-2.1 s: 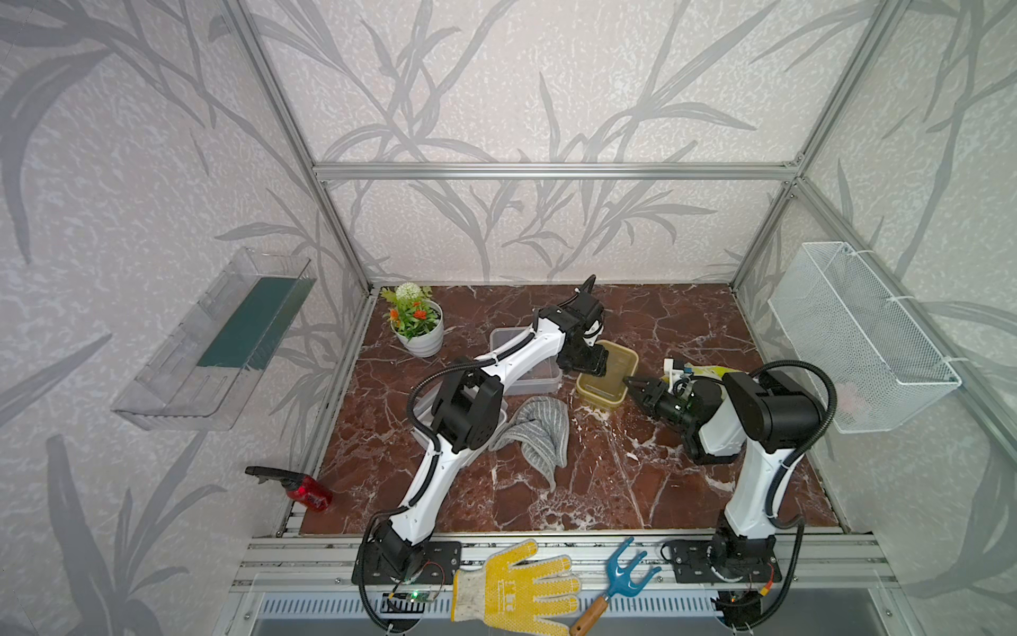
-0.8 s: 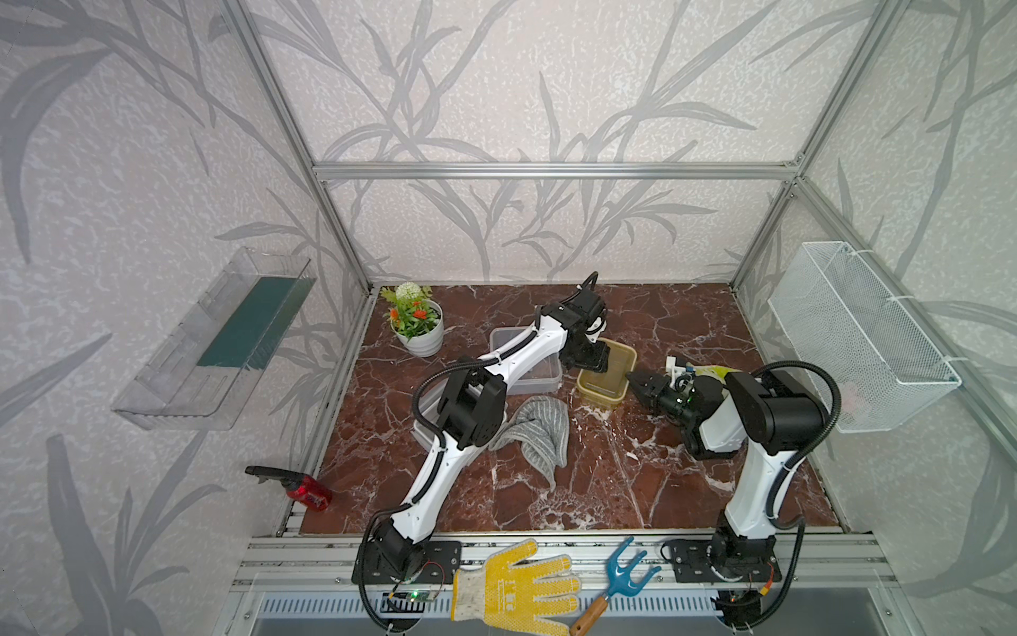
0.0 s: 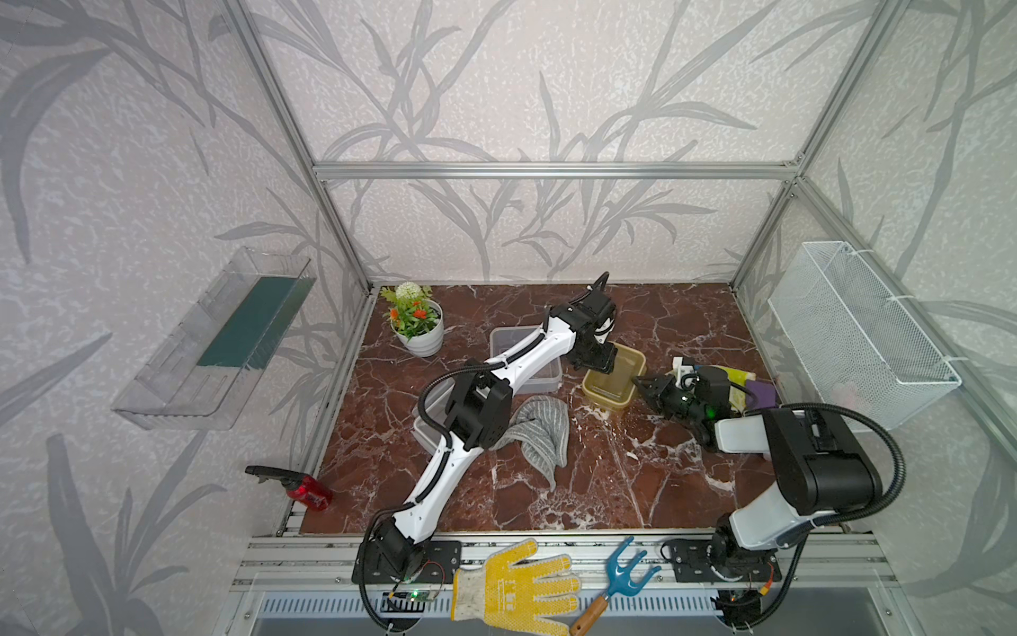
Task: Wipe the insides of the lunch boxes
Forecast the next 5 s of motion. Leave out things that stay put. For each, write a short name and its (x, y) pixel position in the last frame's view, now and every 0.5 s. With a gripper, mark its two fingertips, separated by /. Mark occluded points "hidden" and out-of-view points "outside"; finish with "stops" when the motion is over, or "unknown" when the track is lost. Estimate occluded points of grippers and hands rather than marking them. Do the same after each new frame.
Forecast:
robot's left gripper: (589, 364)/(610, 369) (589, 363)/(610, 369) (592, 366)/(614, 371) (598, 371)/(621, 373) (611, 376)/(633, 377) (609, 367)/(636, 368) (600, 355)/(631, 358) (592, 359)/(623, 363) (585, 371)/(617, 390) (608, 383)/(637, 409) (614, 383)/(639, 405)
robot's right gripper: (633, 379)/(636, 386) (639, 385)/(643, 391) (638, 384)/(647, 395) (642, 377)/(655, 391) (647, 384)/(660, 399) (646, 387)/(657, 401) (645, 382)/(653, 396) (649, 370)/(656, 383) (647, 359)/(654, 372) stops

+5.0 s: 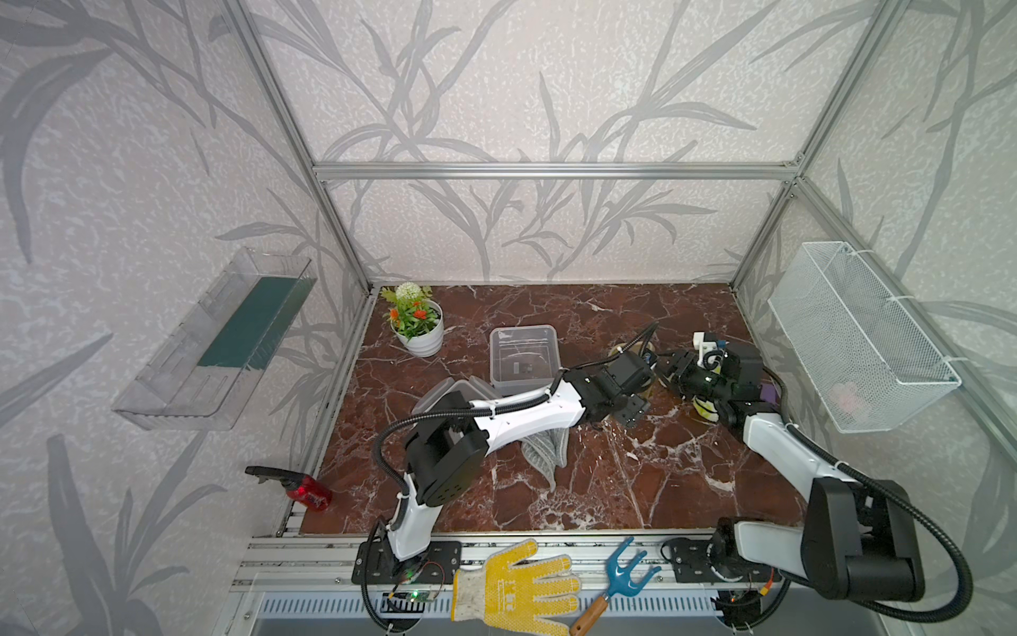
robot's left gripper: (614, 383)/(639, 405) (615, 377)/(628, 386) (587, 375)/(619, 396) (577, 347)/(610, 357) (596, 364)/(625, 369) (607, 366)/(635, 365) (615, 368)/(641, 362) (606, 367)/(631, 360) (588, 370)/(616, 368) (603, 393)/(639, 410) (609, 384)/(638, 398)
robot's right gripper: (647, 355)/(653, 368) (650, 361)/(658, 375) (645, 376)/(657, 393) (633, 371)/(642, 386) (634, 365)/(642, 379) (632, 347)/(638, 362) (630, 341)/(638, 354) stops

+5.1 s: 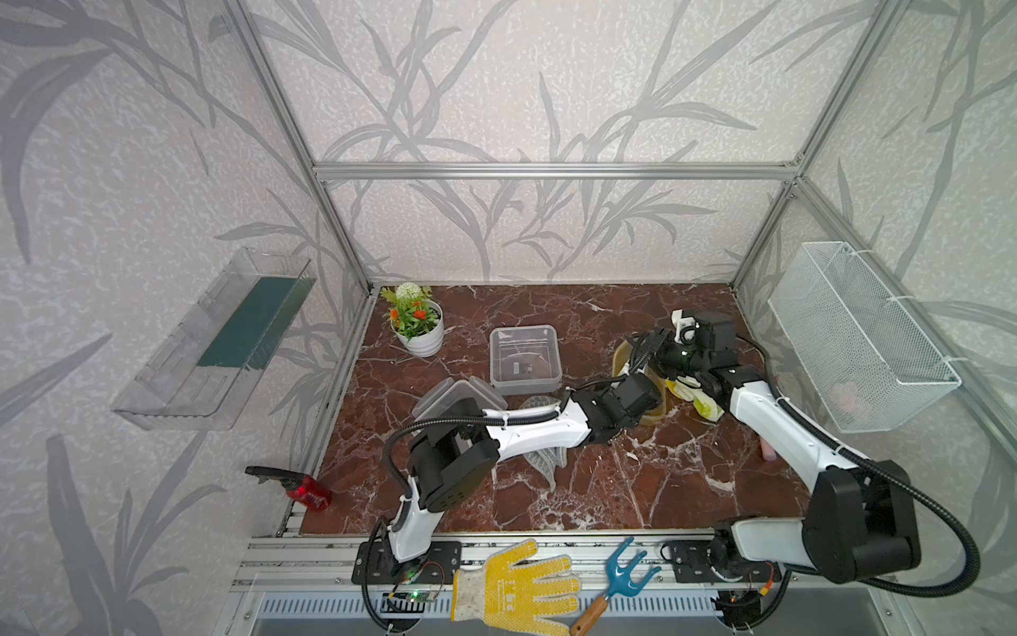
yellow lunch box with hinged lid: (639, 385) (635, 383) (634, 383) (629, 380) (615, 381) (602, 380) (588, 379) stops
robot's left gripper: (609, 383)/(635, 395) (610, 380)/(625, 386) (610, 380)/(625, 386) (582, 364)/(610, 369) (551, 372)/(581, 370) (533, 378)/(565, 371) (522, 379)/(554, 370) (515, 374)/(548, 364) (527, 363)/(564, 361) stops
robot's right gripper: (627, 338)/(637, 352) (653, 344)/(668, 361) (650, 385)/(664, 395) (651, 399)/(654, 400) (646, 398)/(650, 399) (635, 394)/(639, 395) (625, 388)/(631, 390) (620, 381)/(634, 386) (636, 362)/(665, 369) (677, 374)/(713, 378) (689, 382)/(717, 380)

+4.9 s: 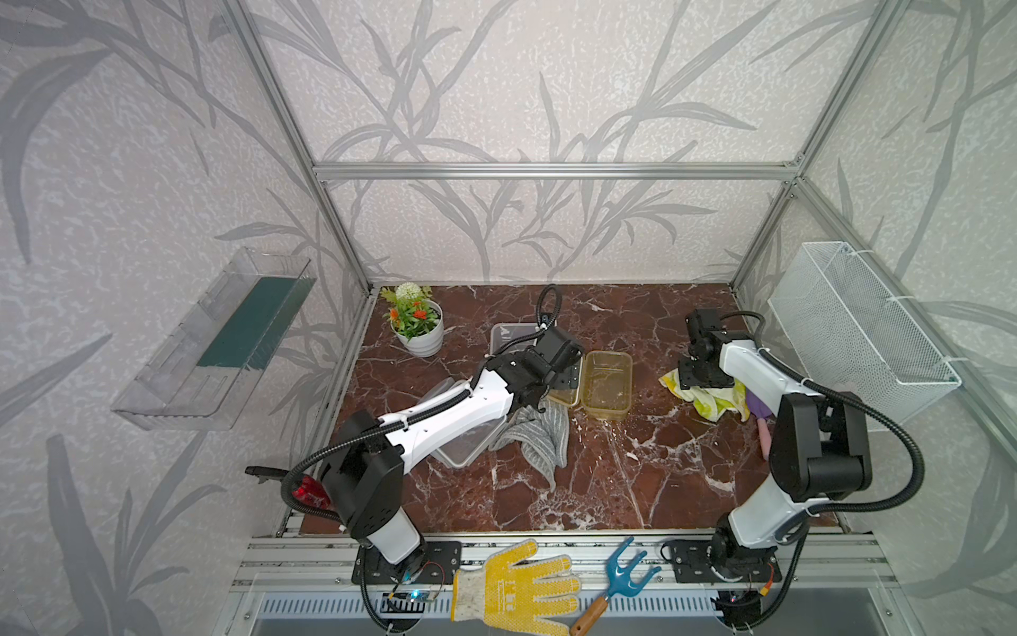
yellow and white cloth: (709, 391) (709, 391) (700, 381) (677, 354) (643, 353) (617, 393) (617, 396) (617, 396) (611, 397) stops
robot's left gripper: (533, 363)/(570, 365) (533, 363)/(570, 365) (529, 362)/(566, 364) (530, 370)/(565, 375) (537, 371)/(569, 375) (534, 379)/(568, 381) (524, 403)/(556, 396) (537, 398)/(563, 391) (553, 388)/(563, 385) (560, 378)/(564, 376) (558, 376)/(562, 375)
robot's right gripper: (688, 382)/(718, 381) (690, 388)/(711, 387) (692, 385)/(695, 385) (691, 346)/(693, 346) (636, 348)/(638, 347) (623, 390)/(625, 390) (619, 399)/(621, 399) (618, 400)/(620, 400) (612, 407)/(614, 406) (596, 408)/(598, 408) (596, 412)/(598, 412)

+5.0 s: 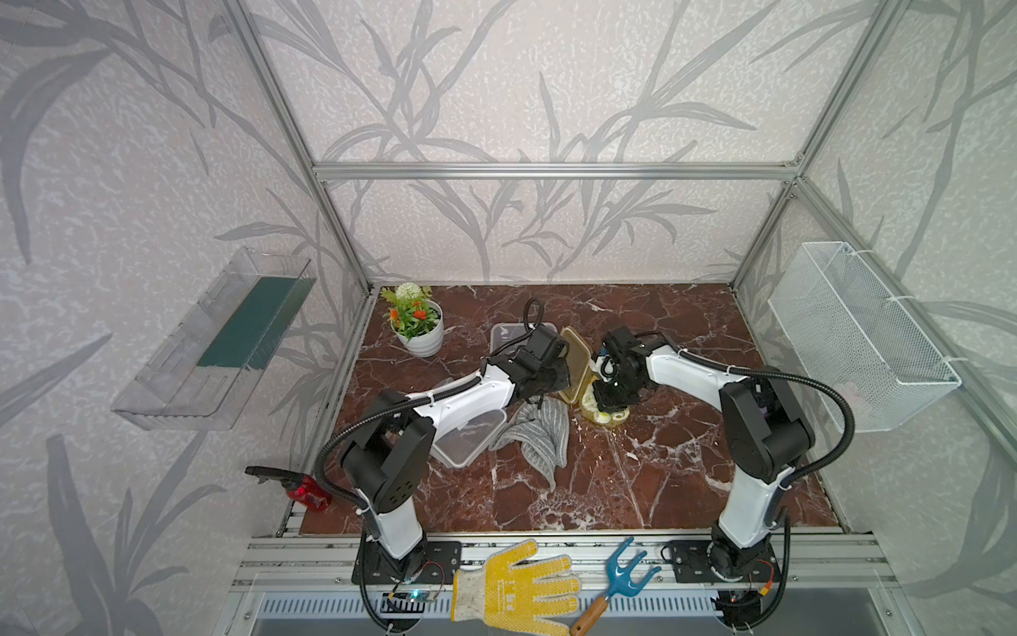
robot's right gripper: (596, 412)/(598, 412) (618, 409)/(619, 408) (623, 399)/(624, 397) (618, 387)/(620, 386) (602, 383)/(604, 383) (588, 395)/(590, 395) (584, 414)/(587, 413) (606, 415)/(608, 414) (615, 400)/(617, 399) (614, 391)/(615, 389) (597, 387)/(599, 386)

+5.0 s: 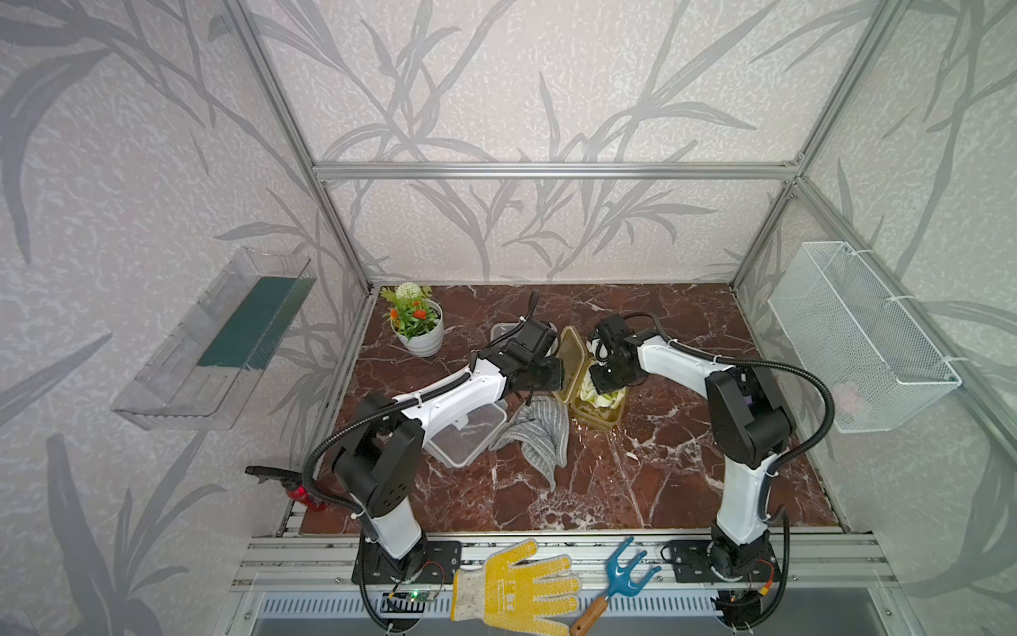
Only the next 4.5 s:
yellow lunch box with hinged lid: (590, 380) (585, 380) (583, 385) (590, 386) (586, 382) (579, 379) (568, 378) (574, 385) (582, 386) (577, 379)
yellow and white cloth: (601, 388) (593, 397) (594, 409) (602, 407) (598, 397) (590, 394) (578, 397) (586, 406) (596, 402) (588, 392)
robot's right gripper: (597, 387)/(599, 386) (580, 400)/(582, 400) (582, 421)/(584, 420) (609, 414)/(610, 413) (612, 393)/(614, 392) (579, 386)/(581, 386) (563, 402)/(564, 402) (583, 420)/(585, 419) (608, 389)/(609, 387) (586, 381)/(588, 380)

